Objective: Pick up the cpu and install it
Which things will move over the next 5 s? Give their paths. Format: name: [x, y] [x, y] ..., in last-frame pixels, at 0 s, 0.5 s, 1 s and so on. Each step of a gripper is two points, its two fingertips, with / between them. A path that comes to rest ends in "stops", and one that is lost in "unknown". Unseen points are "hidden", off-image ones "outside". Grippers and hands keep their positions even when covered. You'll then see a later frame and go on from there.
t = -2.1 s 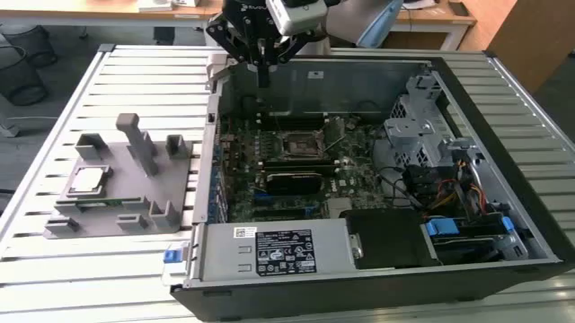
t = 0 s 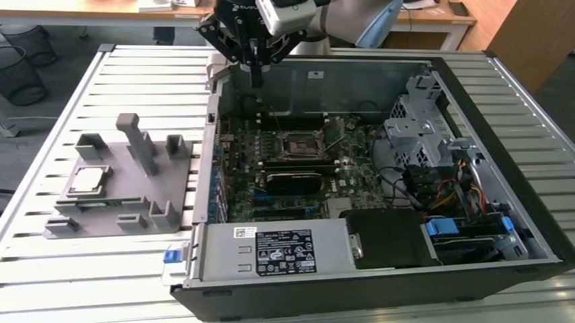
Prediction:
gripper: [258, 88]/[258, 88] [255, 88]/[255, 88] [252, 89]/[251, 89] [249, 89]/[248, 89] [246, 89]/[245, 89] [242, 89]/[242, 89] [238, 89]/[238, 89] [234, 89]/[234, 89] [230, 89]/[230, 89] [227, 89]/[226, 89] [223, 89]/[222, 89]

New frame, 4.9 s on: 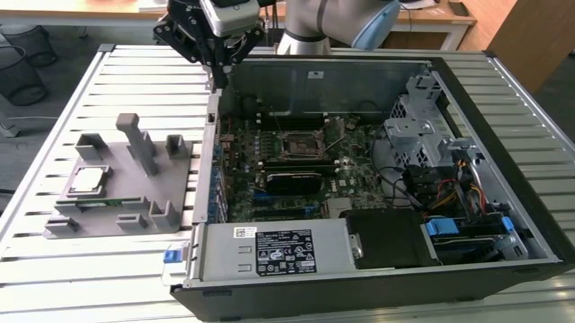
gripper: [224, 89]/[223, 89] [220, 89]/[219, 89] [216, 89]/[215, 89] [211, 89]/[211, 89] [207, 89]/[206, 89] [203, 90]/[202, 90] [199, 90]/[198, 90] [195, 90]/[194, 90] [190, 90]/[190, 90] [185, 90]/[185, 90] [180, 90]/[180, 90]

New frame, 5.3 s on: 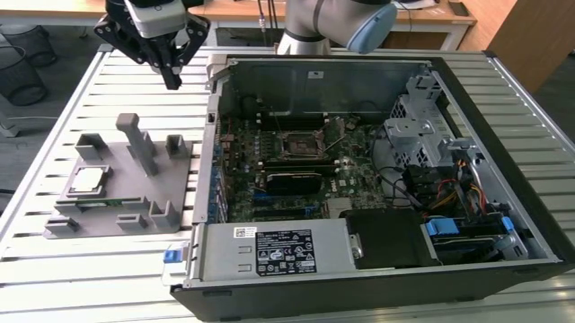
gripper: [178, 90]/[177, 90] [173, 90]/[173, 90] [169, 90]/[169, 90] [165, 91]/[164, 90] [160, 91]/[160, 91] [156, 91]/[155, 91] [151, 91]/[151, 91] [147, 91]/[146, 91] [142, 91]/[142, 91] [138, 91]/[137, 91] [133, 92]/[133, 92]

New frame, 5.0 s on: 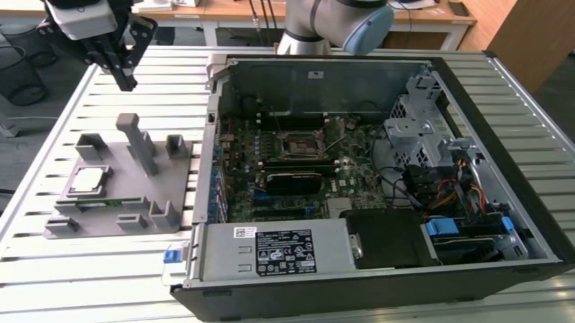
gripper: [133, 92]/[133, 92] [129, 92]/[128, 92] [124, 92]/[123, 92] [117, 92]/[117, 92] [110, 92]/[110, 92] [104, 92]/[103, 92] [100, 93]/[99, 93] [95, 93]/[94, 93] [91, 93]/[90, 93] [86, 93]/[85, 93] [78, 93]/[78, 93]

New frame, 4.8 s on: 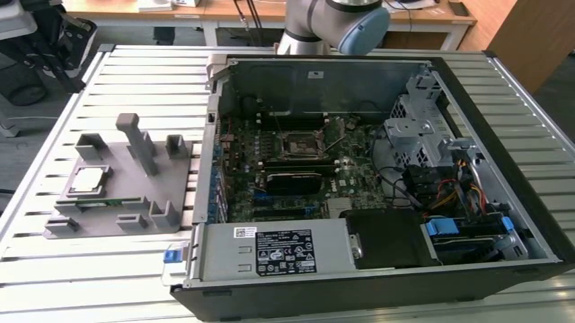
gripper: [81, 93]/[81, 93] [73, 94]/[73, 94] [65, 94]/[64, 94] [57, 94]/[56, 94] [47, 96]/[46, 96] [39, 96]/[39, 96] [35, 96]/[35, 96] [31, 97]/[31, 97] [28, 97]/[27, 97] stops

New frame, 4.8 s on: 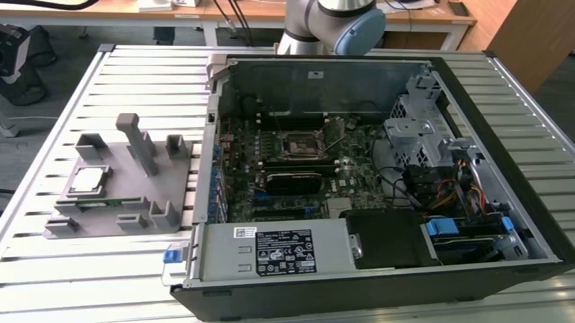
gripper: [26, 99]/[25, 99] [27, 101]/[27, 101] [28, 103]/[27, 103] [29, 106]/[29, 106] [31, 109]/[31, 109] [32, 114]/[31, 114] [32, 117]/[32, 117] [35, 121]/[34, 121] [37, 124]/[37, 124] [38, 126]/[37, 126] [41, 129]/[40, 129]

